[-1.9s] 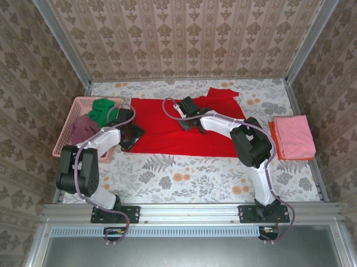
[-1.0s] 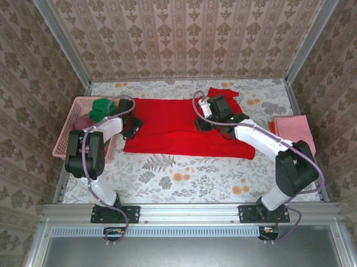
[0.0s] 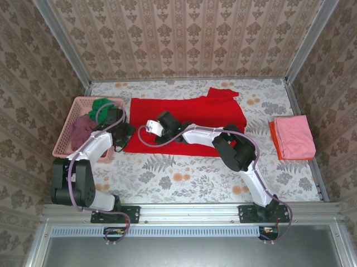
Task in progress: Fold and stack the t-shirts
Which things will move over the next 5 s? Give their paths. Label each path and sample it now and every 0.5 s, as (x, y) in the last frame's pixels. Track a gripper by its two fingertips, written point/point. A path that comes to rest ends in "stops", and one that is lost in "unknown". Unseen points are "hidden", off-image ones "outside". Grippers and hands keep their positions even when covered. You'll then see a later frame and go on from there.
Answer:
red t-shirt: (191, 126) (191, 126) (191, 126) (191, 126) (191, 126) (191, 126) (191, 126) (191, 126) (191, 126) (193, 129) (196, 133)
robot's left gripper: (127, 141)/(132, 132) (128, 142)/(133, 132) (134, 143)/(141, 133) (134, 127)/(139, 118) (138, 123)/(145, 112) (141, 137)/(149, 127) (141, 138)/(149, 127) (141, 137)/(149, 127) (142, 137)/(150, 126) (146, 132)/(156, 122) (148, 137)/(158, 126)
robot's right gripper: (156, 138)/(160, 129) (158, 122)/(163, 115) (168, 119)/(175, 114) (190, 118)/(200, 113) (223, 142)/(233, 143) (226, 152)/(231, 153) (224, 151)/(224, 151) (212, 147)/(212, 147) (203, 145)/(214, 147) (209, 130)/(221, 134) (216, 134)/(227, 140)

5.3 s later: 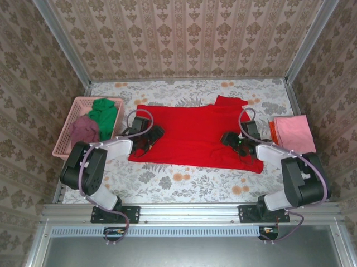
red t-shirt: (197, 135) (198, 137) (199, 139) (201, 143) stops
robot's left gripper: (152, 144)/(162, 133) (149, 141)/(161, 131) (147, 134)/(159, 125) (150, 141)/(163, 131) (138, 120)/(154, 111) (135, 126)/(151, 116) (136, 126)/(152, 116) (137, 126)/(152, 117) (138, 119)/(148, 112) (137, 116)/(142, 112) (139, 116)/(140, 116)
robot's right gripper: (224, 140)/(235, 147) (230, 134)/(241, 141) (228, 123)/(240, 129) (236, 135)/(247, 142) (236, 100)/(247, 105) (219, 103)/(228, 106) (210, 94)/(219, 99) (198, 89)/(207, 94) (209, 97)/(220, 101) (213, 111)/(225, 115) (220, 109)/(231, 113)

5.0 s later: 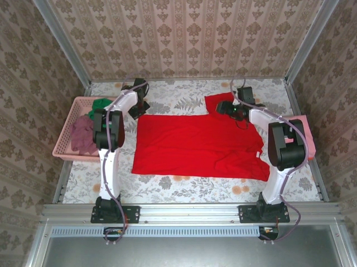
red t-shirt: (201, 142) (201, 142) (201, 142) (201, 142) (201, 142) (201, 144) (201, 147) (201, 150) (202, 157) (203, 160) (203, 160)
robot's left gripper: (139, 116)/(140, 116) (140, 116)/(140, 116) (141, 116)/(141, 116) (141, 116)/(141, 116) (142, 116)/(142, 116) (141, 111)/(141, 111) (139, 117)/(139, 117) (135, 126)/(135, 126) (134, 133)/(134, 133) (132, 145)/(132, 145) (134, 158)/(134, 158)
robot's right gripper: (219, 109)/(231, 113) (234, 104)/(242, 106) (237, 105)/(244, 107) (236, 107)/(242, 108) (237, 108)/(237, 108) (242, 101)/(242, 101) (249, 106)/(249, 106) (258, 124)/(258, 124) (265, 141)/(265, 141) (263, 152)/(263, 152) (262, 154)/(262, 154)

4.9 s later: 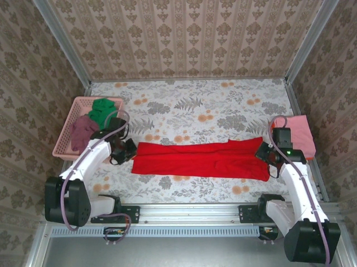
red t-shirt: (203, 160) (203, 160) (203, 160) (203, 160) (203, 160) (203, 160) (203, 160) (203, 160) (201, 150) (198, 139) (196, 135)
robot's left gripper: (133, 156)/(133, 156) (135, 167)/(136, 166) (134, 159)/(147, 151) (146, 160)/(159, 152) (146, 163)/(161, 153) (145, 162)/(160, 153) (145, 162)/(160, 153) (158, 158)/(173, 151) (157, 162)/(173, 153) (149, 156)/(164, 147) (144, 149)/(160, 142)
robot's right gripper: (262, 153)/(262, 153) (257, 154)/(265, 158) (234, 142)/(248, 144) (222, 148)/(230, 149) (225, 149)/(226, 149) (225, 146)/(225, 146) (217, 155)/(224, 154) (231, 150)/(243, 155) (228, 135)/(237, 142) (217, 103)/(226, 110) (211, 115)/(222, 120)

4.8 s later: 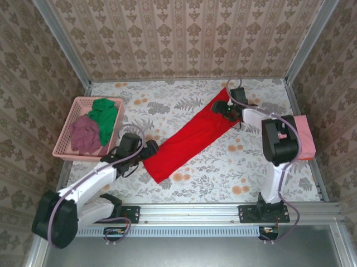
red t-shirt: (196, 135) (196, 135) (198, 130) (200, 124) (201, 123) (202, 123) (200, 124) (196, 126) stops
robot's left gripper: (139, 155)/(155, 146) (148, 153)/(164, 147) (161, 162)/(177, 157) (162, 160)/(178, 156) (161, 150)/(176, 148) (181, 160)/(187, 160) (183, 166)/(191, 166) (158, 145)/(174, 143) (141, 140)/(157, 137) (138, 140)/(154, 138) (137, 140)/(153, 137)
robot's right gripper: (214, 109)/(224, 114) (202, 127)/(213, 131) (204, 109)/(215, 113) (206, 110)/(217, 113) (200, 112)/(211, 114) (211, 98)/(218, 101) (195, 102)/(204, 104) (199, 109)/(215, 108) (188, 159)/(194, 143) (187, 180)/(187, 168) (188, 178)/(188, 167)

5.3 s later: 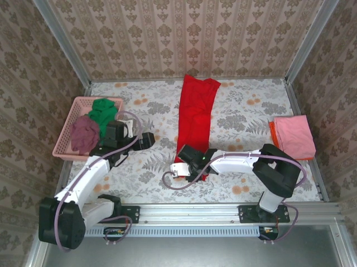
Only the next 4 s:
red t-shirt: (195, 126) (197, 123) (198, 118) (198, 114) (198, 110) stops
robot's left gripper: (136, 140)/(152, 137) (136, 133)/(153, 136) (140, 129)/(155, 141) (142, 131)/(155, 145) (142, 134)/(156, 147) (143, 134)/(156, 148) (143, 135)/(156, 149) (144, 135)/(157, 148) (146, 134)/(159, 147)
robot's right gripper: (188, 175)/(188, 171) (194, 169)/(194, 169) (202, 156)/(202, 156) (197, 127)/(197, 127) (192, 110)/(192, 110) (194, 110)/(194, 110) (193, 106)/(193, 106) (195, 111)/(199, 97) (194, 137)/(195, 124)

